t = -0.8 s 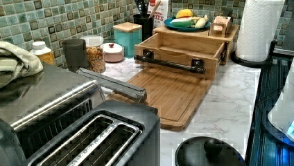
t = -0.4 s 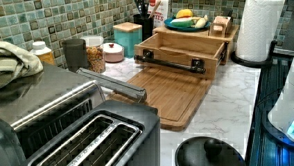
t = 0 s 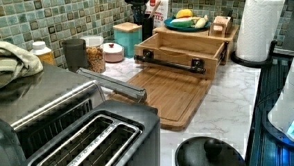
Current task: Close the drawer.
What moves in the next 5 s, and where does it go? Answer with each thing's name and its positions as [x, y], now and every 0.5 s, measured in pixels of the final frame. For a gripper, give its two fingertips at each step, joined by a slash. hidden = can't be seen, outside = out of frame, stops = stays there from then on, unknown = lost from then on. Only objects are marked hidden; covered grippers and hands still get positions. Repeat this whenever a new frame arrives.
wooden drawer with black handle: [182, 54] [182, 54] [182, 54] [182, 54] [183, 53] [186, 50] [189, 47] [192, 44] [195, 41] stops
black robot gripper: [142, 25]/[140, 24] [142, 43]/[140, 42] [153, 67]/[150, 66] [155, 70]/[153, 69] [159, 70]/[157, 69] [165, 65]/[162, 64] [170, 59]/[168, 59] [175, 55]/[173, 54] [180, 50]/[178, 50] stops

